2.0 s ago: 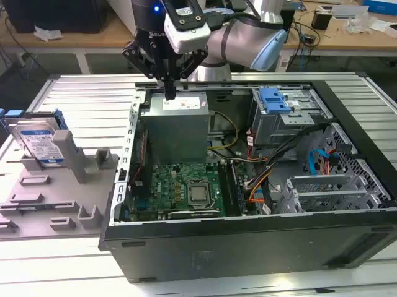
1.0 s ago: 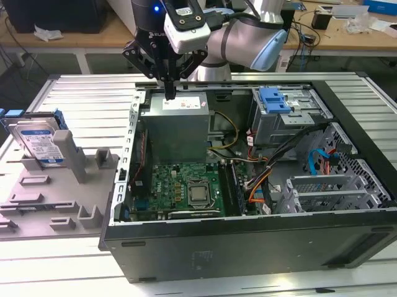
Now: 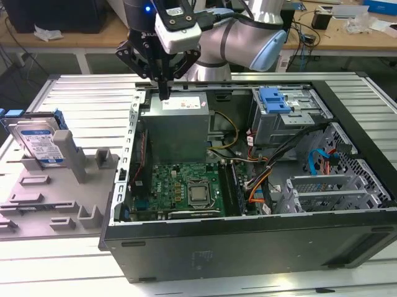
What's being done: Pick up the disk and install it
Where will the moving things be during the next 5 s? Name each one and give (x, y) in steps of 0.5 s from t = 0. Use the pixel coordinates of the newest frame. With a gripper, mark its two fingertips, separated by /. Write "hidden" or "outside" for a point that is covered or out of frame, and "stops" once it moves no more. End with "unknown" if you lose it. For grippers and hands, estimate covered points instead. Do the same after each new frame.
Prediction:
gripper: (166, 98)/(165, 98) (158, 98)/(158, 98) (147, 97)/(147, 97) (136, 96)/(136, 96) (128, 96)/(127, 96) (120, 96)/(120, 96) (113, 96)/(113, 96) (107, 96)/(107, 96) (99, 97)/(98, 97) (92, 97)/(92, 97) (87, 97)/(86, 97)

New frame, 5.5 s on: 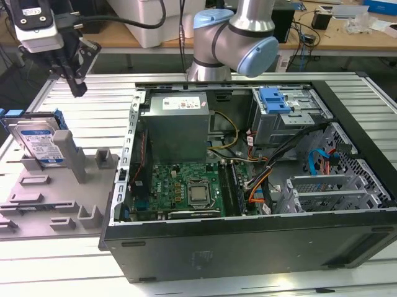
gripper: (81, 96)/(80, 96) (75, 96)/(75, 96) (68, 96)/(68, 96) (62, 96)/(61, 96) (55, 96)/(55, 96) (41, 96)/(41, 96) (33, 96)/(33, 96) (27, 96)/(27, 96) (23, 96)/(23, 96) stops

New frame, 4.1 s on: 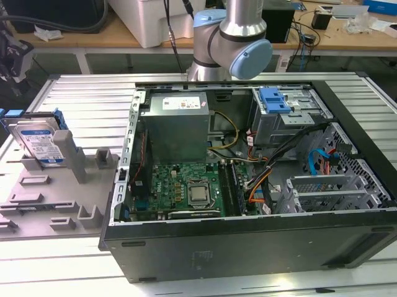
gripper: (23, 96)/(23, 96) (23, 96)/(22, 96) (23, 96)/(22, 96) (23, 96)/(22, 96) (22, 96)/(22, 96) (20, 96)/(19, 96) (17, 96)/(17, 96) stops

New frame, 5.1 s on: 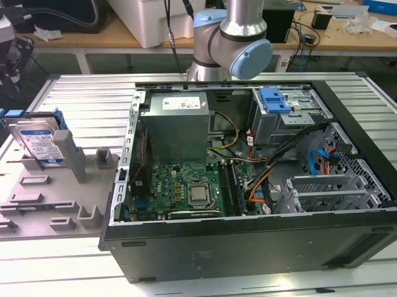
gripper: (15, 97)/(15, 97) (15, 97)/(14, 97) (15, 97)/(14, 98) (23, 95)/(4, 100) (26, 93)/outside (26, 93)/outside (25, 93)/outside (24, 93)/(1, 105) (24, 93)/(1, 106) stops

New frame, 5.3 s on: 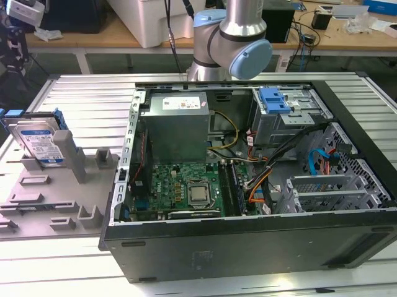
gripper: (22, 93)/(5, 107) (21, 94)/(6, 108) (20, 94)/(7, 108) (19, 94)/(7, 109) (19, 96)/(7, 111) (19, 98)/(7, 112) (18, 99)/(6, 113) (17, 99)/(6, 114) (18, 100)/(9, 114) (17, 101)/(9, 115) (16, 103)/(8, 117)

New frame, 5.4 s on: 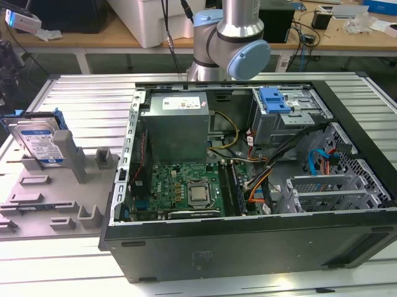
gripper: (17, 103)/(9, 117) (17, 105)/(10, 119) (19, 107)/(12, 122) (19, 108)/(12, 122) (20, 108)/(12, 122) (20, 110)/(13, 124) (22, 113)/(15, 127) (26, 123)/(20, 137) stops

